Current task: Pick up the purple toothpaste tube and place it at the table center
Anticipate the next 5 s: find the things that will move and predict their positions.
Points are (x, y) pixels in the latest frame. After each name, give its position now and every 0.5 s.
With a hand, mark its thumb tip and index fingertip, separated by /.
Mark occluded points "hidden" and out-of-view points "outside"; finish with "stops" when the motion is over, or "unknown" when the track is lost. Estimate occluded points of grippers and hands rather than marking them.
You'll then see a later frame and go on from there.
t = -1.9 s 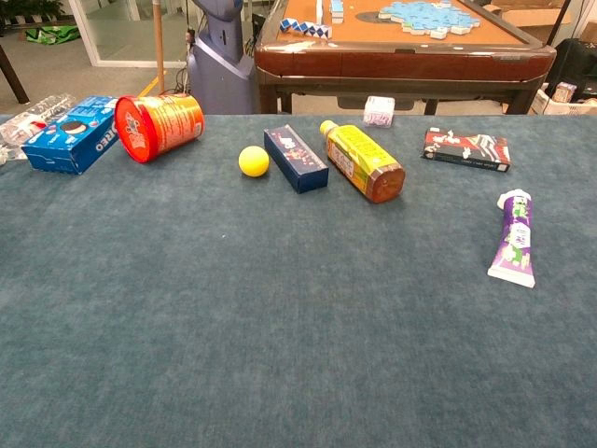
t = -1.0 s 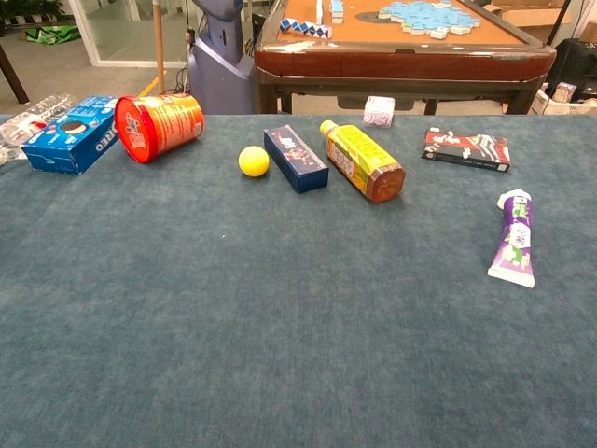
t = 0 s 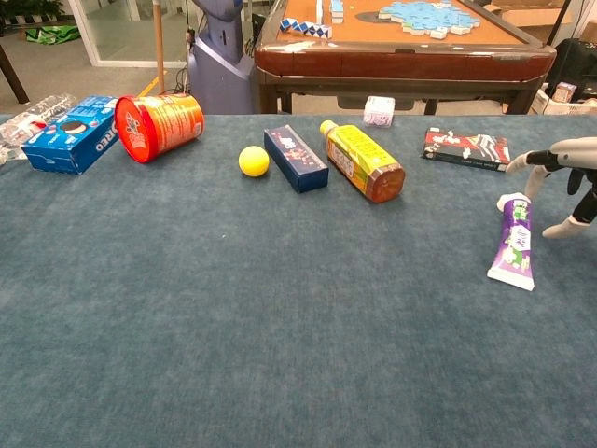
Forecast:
purple toothpaste tube: (514, 242) (512, 242) (492, 245) (462, 250) (462, 251) (462, 251) (462, 251) (459, 231) (421, 204) (341, 178) (274, 159)
right robot hand: (545, 234)/(507, 171) (544, 239)/(507, 177) (488, 245)/(448, 180) (451, 273)/(398, 206) (469, 264)/(427, 209) (473, 263)/(451, 227) (467, 262)/(456, 233) (459, 240)/(448, 213) (421, 212)/(407, 182) (344, 186)/(330, 150) (276, 165)/(266, 130)
left robot hand: outside outside outside outside outside outside outside outside outside (58, 164)/(90, 108) (138, 164)/(132, 152)

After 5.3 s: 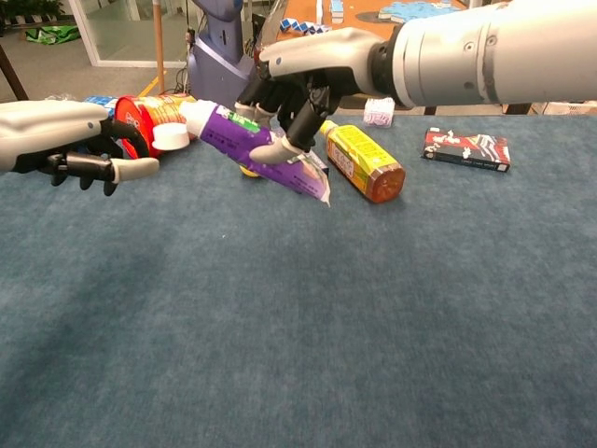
purple toothpaste tube: (250, 149) (244, 161) (243, 169) (255, 171) (253, 184) (189, 194) (147, 198) (133, 199) (126, 194) (123, 194) (121, 195)
right robot hand: (252, 155)/(243, 119) (245, 167)/(237, 133) (246, 177)/(239, 144) (258, 181)/(253, 147) (256, 197)/(257, 160) (191, 211)/(196, 168) (146, 214)/(157, 173) (131, 213)/(143, 174) (124, 208)/(135, 170) (121, 207)/(132, 169) (118, 207)/(130, 169)
left robot hand: (157, 165)/(145, 155) (170, 158)/(155, 145) (168, 150)/(159, 138) (122, 92)/(128, 94) (34, 5)/(77, 23) (73, 0)/(125, 36) (113, 5)/(148, 38) (122, 5)/(157, 37) (131, 5)/(173, 39) (145, 19)/(185, 45) (160, 36)/(196, 53)

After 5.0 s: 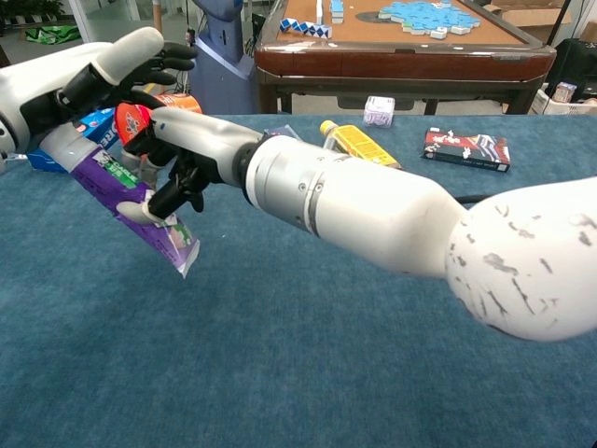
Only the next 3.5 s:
purple toothpaste tube: (121, 195) (120, 198) (120, 199) (174, 216) (240, 238) (285, 261) (272, 280) (265, 286)
right robot hand: (118, 207)/(130, 169) (118, 210)/(129, 171) (117, 212)/(129, 172) (172, 227)/(173, 190) (239, 247)/(227, 214) (288, 269)/(268, 243) (301, 258)/(254, 200) (410, 201)/(372, 136)
left robot hand: (160, 36)/(196, 53) (163, 59)/(196, 66) (166, 65)/(197, 70) (135, 33)/(170, 50) (100, 1)/(139, 30) (78, 8)/(122, 38) (62, 20)/(102, 46) outside

